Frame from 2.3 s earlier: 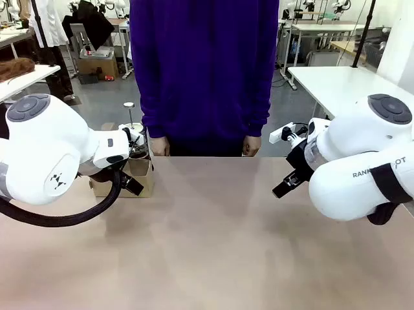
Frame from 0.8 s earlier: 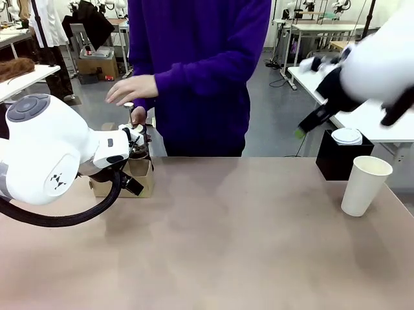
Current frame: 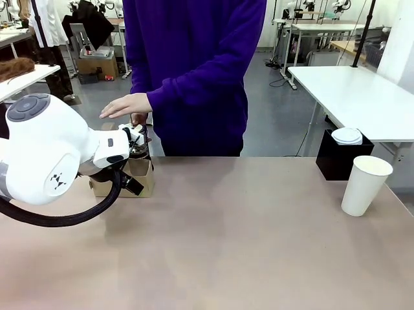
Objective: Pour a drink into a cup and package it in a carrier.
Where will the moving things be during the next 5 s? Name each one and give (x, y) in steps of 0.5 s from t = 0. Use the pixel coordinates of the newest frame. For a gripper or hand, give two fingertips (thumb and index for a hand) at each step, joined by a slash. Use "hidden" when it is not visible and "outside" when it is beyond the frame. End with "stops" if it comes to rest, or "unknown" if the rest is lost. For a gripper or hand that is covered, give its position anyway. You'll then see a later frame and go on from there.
glass French press: (136, 142) (136, 142) (136, 143) (136, 143) (136, 143) (136, 143) (136, 142) (130, 131) (125, 110) (136, 100) (173, 90)
white paper cup: (364, 185) (364, 185) (364, 185) (364, 185) (364, 185) (364, 185) (363, 185) (361, 186) (359, 186) (359, 185) (346, 164)
hand on the left: (135, 125)/(138, 132) (135, 125)/(138, 132) (135, 126)/(138, 132) (135, 126)/(138, 132) (135, 126)/(138, 132) (135, 126)/(138, 132) (134, 125)/(137, 132) (127, 113)/(130, 120) (121, 90)/(123, 97) (129, 78)/(130, 85) (162, 68)/(163, 77)
hand on the right: (115, 115)/(100, 117) (116, 118)/(101, 119) (119, 122)/(105, 122) (121, 126)/(108, 124) (122, 126)/(110, 124) (123, 127)/(112, 124) (121, 125)/(109, 123) (117, 110)/(104, 109) (119, 85)/(105, 85) (132, 72)/(118, 70) (170, 63)/(157, 60)
robot's right gripper: outside (409, 139)/outside (410, 142)/outside (406, 162)/(413, 179) (395, 171)/(400, 187) (384, 174)/(388, 189) (374, 175)/(377, 190) (358, 177)/(361, 191) (351, 177)/(353, 190) (349, 177)/(351, 189) (347, 161)/(348, 173)

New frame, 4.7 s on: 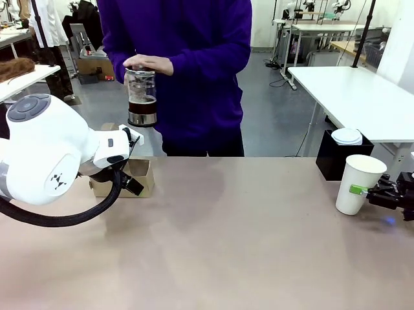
glass French press: (141, 96) (194, 87) (220, 82) (222, 95) (230, 106) (234, 112) (234, 111) (234, 110) (235, 110) stops
white paper cup: (358, 184) (338, 151) (271, 140) (260, 146) stops
hand on the left: (132, 73)/(132, 81) (182, 65)/(183, 75) (208, 60)/(208, 70) (210, 72)/(210, 83) (221, 83)/(221, 93) (235, 88)/(231, 96) (242, 88)/(236, 96) (244, 89)/(238, 96) (247, 89)/(241, 96) (249, 87)/(245, 95) (252, 85)/(248, 94)
hand on the right: (137, 67)/(124, 65) (192, 60)/(180, 57) (207, 51)/(215, 49) (209, 60)/(222, 61) (221, 69)/(239, 75) (232, 76)/(252, 87) (236, 78)/(257, 90) (238, 80)/(259, 93) (242, 81)/(262, 95) (246, 83)/(265, 97) (249, 85)/(268, 99)
robot's right gripper: (349, 177)/(351, 188) (329, 143)/(329, 152) (265, 134)/(260, 141) (256, 140)/(249, 146) stops

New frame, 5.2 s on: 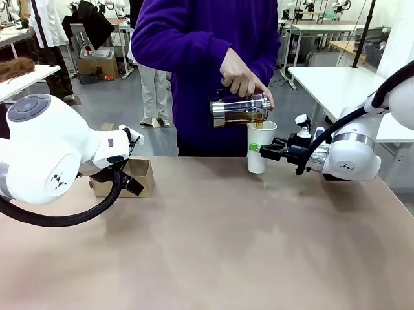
glass French press: (239, 110) (240, 110) (239, 114) (209, 124) (159, 136) (135, 142) (127, 145) stops
hand on the left: (254, 84)/(250, 94) (254, 84)/(250, 94) (243, 87)/(239, 99) (206, 98)/(203, 109) (157, 112)/(156, 121) (135, 123)/(136, 131) (131, 131)/(135, 139) (171, 154)/(165, 159) (213, 151)/(210, 155) (226, 145)/(226, 150) (242, 135)/(238, 162)
hand on the right: (250, 85)/(269, 99) (251, 85)/(270, 99) (240, 81)/(259, 94) (206, 90)/(216, 98) (162, 108)/(155, 110) (179, 119)/(170, 123) (235, 126)/(235, 138) (310, 116)/(318, 124) (335, 121)/(343, 131) (339, 116)/(349, 123) (274, 87)/(281, 97)

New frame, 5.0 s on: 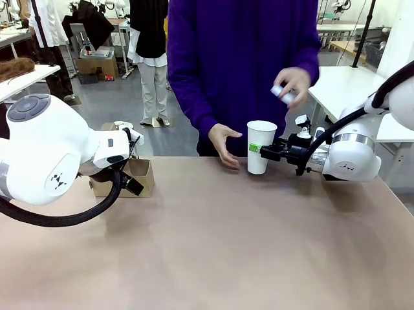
glass French press: (127, 145) (127, 145) (127, 145) (127, 145) (127, 145) (127, 145) (127, 145) (127, 145) (153, 139) (186, 132) (219, 125)
white paper cup: (260, 147) (260, 148) (260, 149) (259, 149) (259, 149) (259, 149) (262, 144) (268, 132) (275, 109) (282, 82) (290, 56)
white plastic lid: (283, 95) (275, 107) (267, 119) (263, 127) (263, 127) (263, 127) (266, 122) (272, 110) (280, 82) (289, 50) (297, 17)
hand on the left: (242, 135)/(238, 162) (245, 135)/(243, 162) (248, 135)/(248, 162) (250, 135)/(250, 161) (248, 133)/(248, 160) (223, 138)/(220, 158) (171, 143)/(169, 149) (127, 124)/(132, 132) (144, 116)/(148, 125) (176, 111)/(178, 120) (208, 106)/(208, 116)
hand on the right: (274, 87)/(281, 97) (264, 102)/(270, 112) (253, 116)/(260, 127) (247, 125)/(253, 136) (248, 119)/(259, 130) (257, 118)/(270, 127) (268, 137)/(274, 143) (271, 148)/(275, 154) (269, 142)/(273, 149) (265, 133)/(270, 139) (262, 124)/(268, 130)
robot's right gripper: (256, 142)/(250, 147) (256, 142)/(250, 147) (257, 142)/(250, 147) (257, 143)/(250, 148) (257, 144)/(251, 149) (256, 143)/(250, 148) (256, 143)/(250, 148) (261, 135)/(254, 140) (288, 79)/(285, 84) (283, 44)/(283, 46) (281, 45)/(282, 47)

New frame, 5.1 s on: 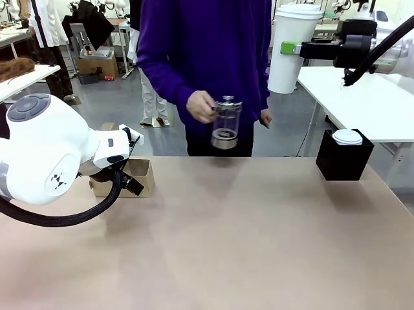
glass French press: (225, 123) (268, 107) (311, 90) (347, 75) (350, 67) (354, 67) (359, 69) (362, 70) stops
hand on the left: (215, 105)/(213, 115) (261, 94)/(259, 102) (307, 82)/(304, 90) (343, 70)/(341, 78) (343, 61)/(341, 68) (345, 60)/(344, 67) (348, 62)/(347, 68) (347, 65)/(345, 71) (338, 73)/(335, 77) (322, 85)/(318, 88) (287, 87)/(283, 89)
robot's left gripper: (141, 193)/(119, 179) (141, 193)/(119, 179) (137, 187)/(115, 174) (126, 153)/(98, 145) (130, 129)/(98, 126) (134, 132)/(104, 131) (119, 138)/(115, 138) (122, 134)/(112, 134) (117, 137)/(116, 137) (118, 135)/(115, 135) (121, 117)/(118, 117)

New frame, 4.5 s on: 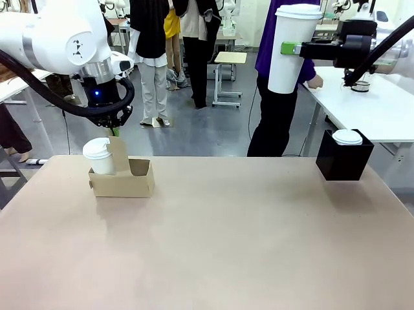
brown cardboard cup carrier: (122, 170) (122, 170) (122, 170) (122, 170) (122, 170) (122, 170) (122, 170) (122, 170) (124, 167) (144, 164) (180, 184)
white lidded coffee cup: (102, 163) (102, 163) (102, 163) (102, 163) (102, 163) (102, 163) (102, 163) (102, 163) (105, 160) (122, 157) (157, 177)
hand on the left: (322, 85)/(318, 88) (287, 87)/(283, 89) (251, 89)/(248, 90) (217, 91)/(213, 93) (195, 91)/(191, 94) (190, 90)/(187, 94) (191, 92)/(187, 95) (188, 96)/(185, 99) (174, 104)/(171, 107) (165, 109)/(162, 112) (170, 114)/(168, 117)
hand on the right: outside outside outside outside (252, 89)/(255, 93) (247, 94)/(249, 98) (246, 99)/(248, 103) (245, 101)/(247, 105) (233, 102)/(235, 105) (229, 103)/(231, 106) (237, 112)/(239, 116)
robot's left gripper: (118, 135)/(115, 135) (121, 117)/(118, 117) (133, 111)/(120, 111) (118, 112)/(87, 114) (127, 121)/(96, 123) (126, 131)/(106, 132) (125, 135)/(112, 136) (118, 136)/(118, 136) (119, 134)/(119, 134) (136, 118)/(135, 118) (183, 142)/(182, 142)

